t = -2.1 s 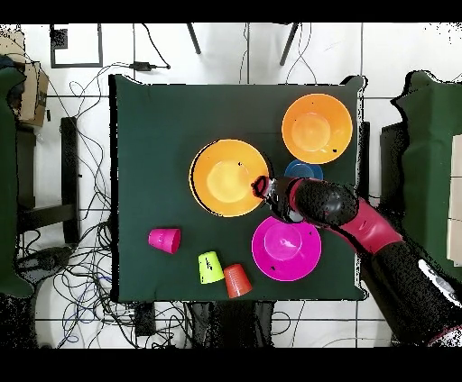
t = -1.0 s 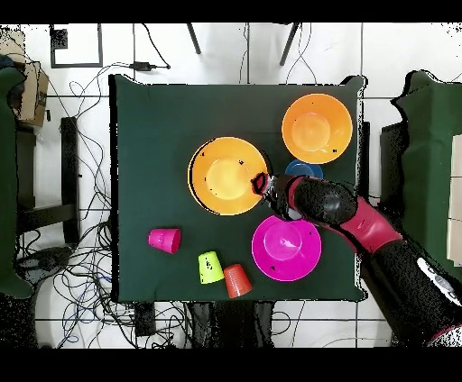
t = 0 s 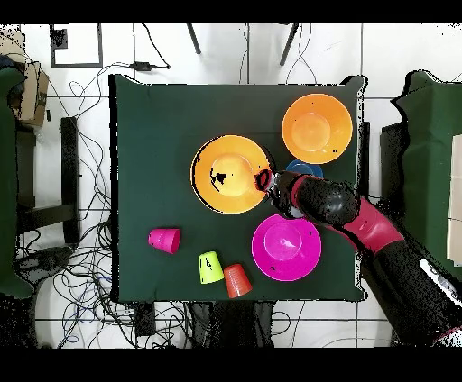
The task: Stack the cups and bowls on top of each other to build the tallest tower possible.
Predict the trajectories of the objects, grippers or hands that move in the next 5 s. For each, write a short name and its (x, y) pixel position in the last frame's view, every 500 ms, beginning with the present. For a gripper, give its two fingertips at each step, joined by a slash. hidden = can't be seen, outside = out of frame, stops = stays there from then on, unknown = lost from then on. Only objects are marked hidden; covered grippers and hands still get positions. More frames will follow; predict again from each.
gripper: (260, 176)/(260, 176) (260, 176)/(260, 176) (260, 176)/(260, 176) (255, 174)/(265, 177) (251, 173)/(262, 177) (249, 174)/(260, 177) (248, 173)/(260, 176) (249, 172)/(260, 175) (253, 171)/(264, 174) (262, 170)/(274, 174) (263, 170)/(275, 173)

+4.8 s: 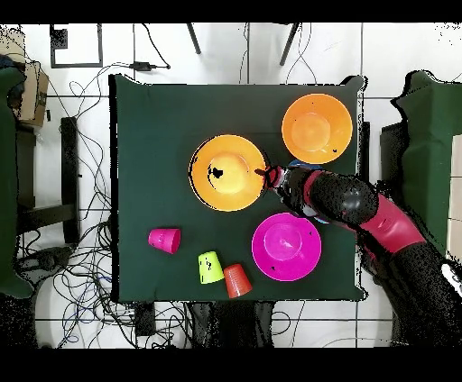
gripper: (263, 170)/(275, 174) (264, 169)/(277, 173) (279, 159)/(293, 162) (292, 138)/(308, 141) (302, 122)/(319, 126) (316, 121)/(333, 125) (325, 123)/(343, 128) (320, 125)/(338, 132) (294, 123)/(312, 133) (272, 127)/(288, 137) (247, 131)/(263, 141)

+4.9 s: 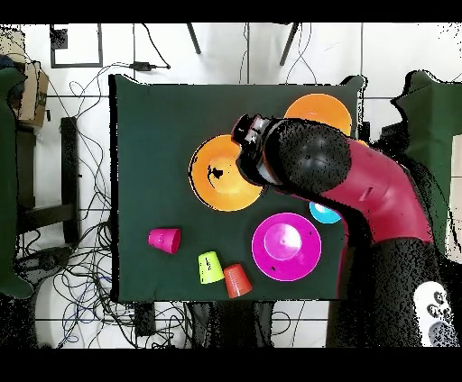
large yellow-orange bowl: (228, 173) (228, 173) (228, 173) (228, 173) (228, 173) (228, 173) (228, 173) (228, 173) (228, 173) (228, 173) (217, 175)
gripper: (252, 130)/(267, 140) (242, 136)/(258, 146) (240, 139)/(254, 149) (235, 146)/(249, 155) (228, 160)/(242, 169) (226, 168)/(239, 177) (221, 174)/(233, 184) (207, 188)/(220, 196) (197, 193)/(210, 201) (194, 186)/(206, 194) (181, 190)/(193, 197)

